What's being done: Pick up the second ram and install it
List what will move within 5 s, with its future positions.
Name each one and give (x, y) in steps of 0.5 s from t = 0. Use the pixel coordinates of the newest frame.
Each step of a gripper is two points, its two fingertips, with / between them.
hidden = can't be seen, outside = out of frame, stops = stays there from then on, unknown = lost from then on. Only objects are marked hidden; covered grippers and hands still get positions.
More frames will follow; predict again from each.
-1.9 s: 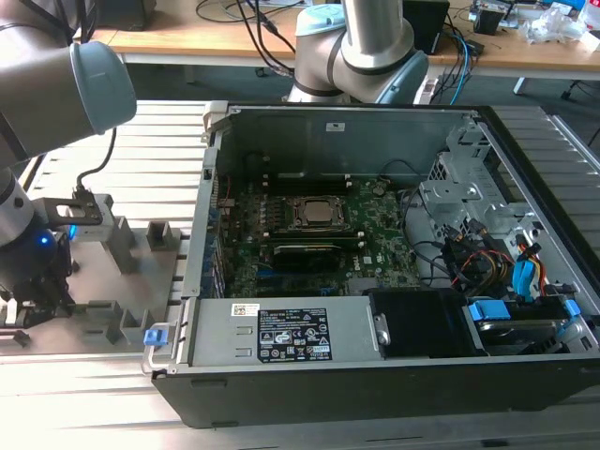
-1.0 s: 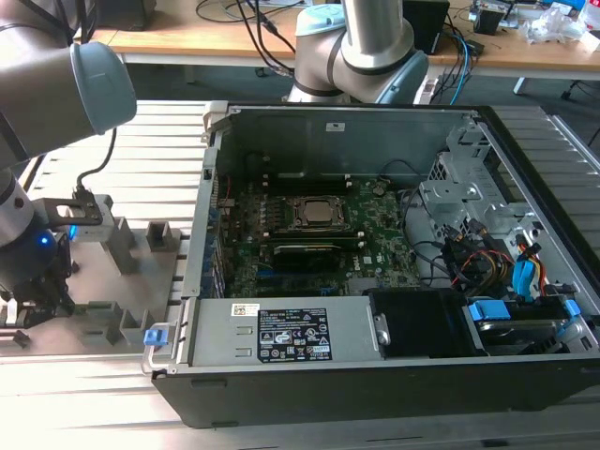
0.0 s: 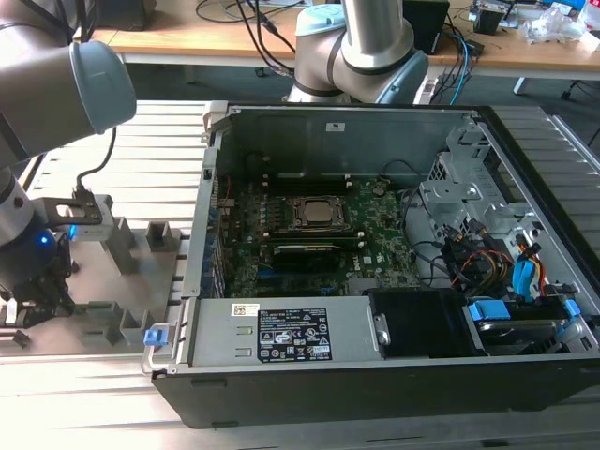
green RAM stick: (59, 311) (55, 307) (52, 304) (49, 300) (46, 297) (44, 294) (41, 290) (39, 288) (38, 286) (35, 283) (32, 279)
gripper: (73, 316)/(72, 319) (70, 313)/(69, 316) (67, 310)/(66, 313) (64, 308)/(64, 310) (61, 303)/(60, 306) (59, 301)/(58, 304) (57, 299)/(56, 301) (54, 296)/(54, 299) (53, 295)/(52, 297) (51, 292)/(50, 295) (48, 289)/(47, 292)

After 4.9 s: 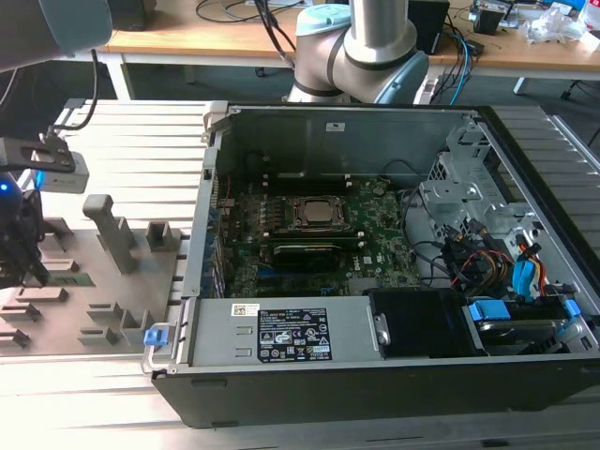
green RAM stick: (33, 280) (28, 275) (24, 270) (20, 264) (15, 256) (10, 248) (5, 240) (0, 232) (0, 225) (0, 219) (0, 213)
gripper: (49, 290)/(48, 293) (45, 286)/(44, 288) (41, 281)/(39, 283) (36, 276)/(35, 278) (32, 271)/(31, 274) (26, 264)/(25, 267) (20, 257)/(19, 260) (13, 249)/(12, 252) (8, 244)/(7, 247) (4, 238)/(2, 241) outside

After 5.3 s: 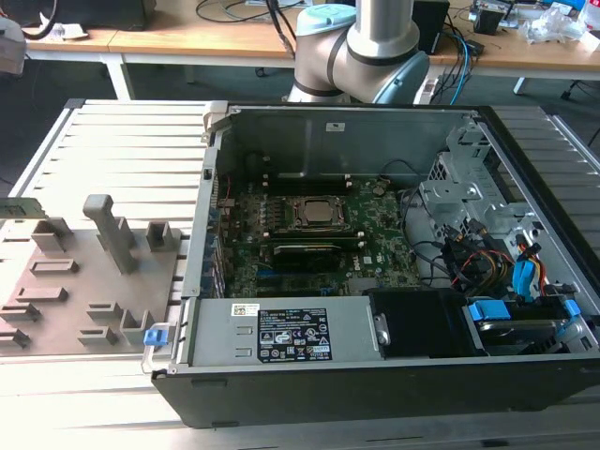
green RAM stick: (0, 209) (0, 196) (0, 183) (0, 169) (7, 166) (23, 166) (49, 166) (77, 165) (103, 165) (128, 165) (153, 165)
gripper: outside outside outside outside (11, 188)/(9, 191) (36, 188)/(35, 191) (66, 187)/(65, 190) (92, 187)/(91, 190) (111, 186)/(110, 189) (133, 186)/(132, 189) (152, 186)/(152, 189)

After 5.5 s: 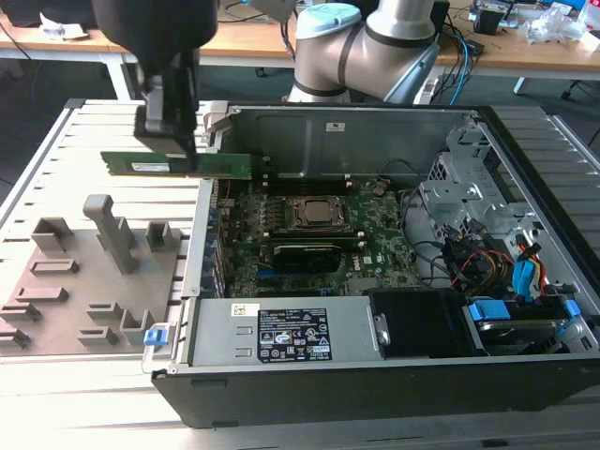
green RAM stick: (178, 165) (202, 165) (226, 165) (250, 164) (273, 164) (290, 162) (307, 161) (324, 158) (341, 154) (359, 152) (375, 154)
gripper: (182, 185)/(182, 188) (211, 185)/(211, 187) (236, 184)/(236, 187) (260, 184)/(260, 186) (277, 183)/(277, 186) (293, 183)/(294, 185) (311, 182)/(311, 185) (317, 177)/(318, 180) (340, 169)/(340, 171) (357, 167)/(358, 170) (369, 166)/(369, 169)

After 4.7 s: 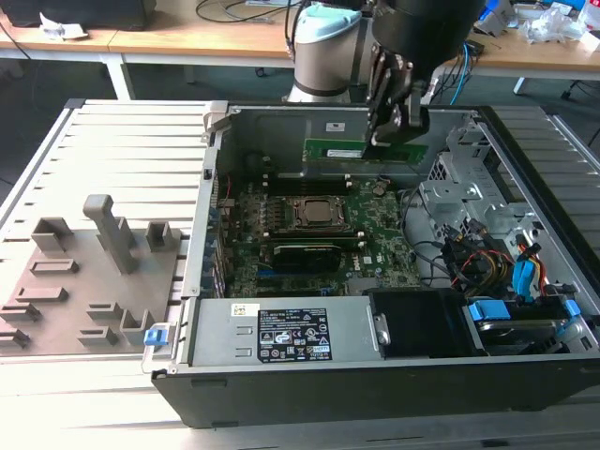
green RAM stick: (366, 152) (381, 155) (380, 158) (359, 164) (357, 170) (355, 174) (354, 178) (353, 182) (352, 185) (351, 189) (350, 193)
gripper: (362, 167)/(363, 169) (386, 166)/(387, 169) (379, 170)/(380, 172) (358, 175)/(358, 178) (356, 181)/(356, 183) (354, 187)/(355, 190) (354, 188)/(355, 190) (354, 188)/(354, 190) (354, 190)/(354, 192) (352, 197)/(352, 200) (351, 203)/(351, 205)

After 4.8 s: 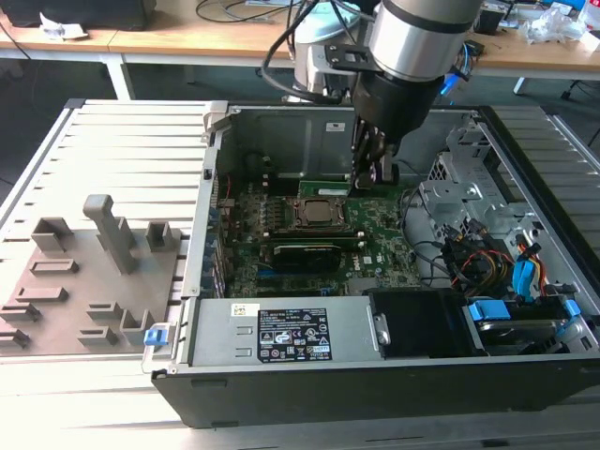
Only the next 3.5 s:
green RAM stick: (351, 191) (349, 194) (348, 198) (347, 201) (344, 201) (340, 200) (336, 199) (332, 198)
gripper: (351, 200)/(351, 203) (350, 205)/(350, 208) (350, 207)/(350, 210) (348, 210)/(349, 213) (345, 212)/(345, 214) (335, 209)/(335, 211) (331, 207)/(332, 209) (330, 207)/(330, 209)

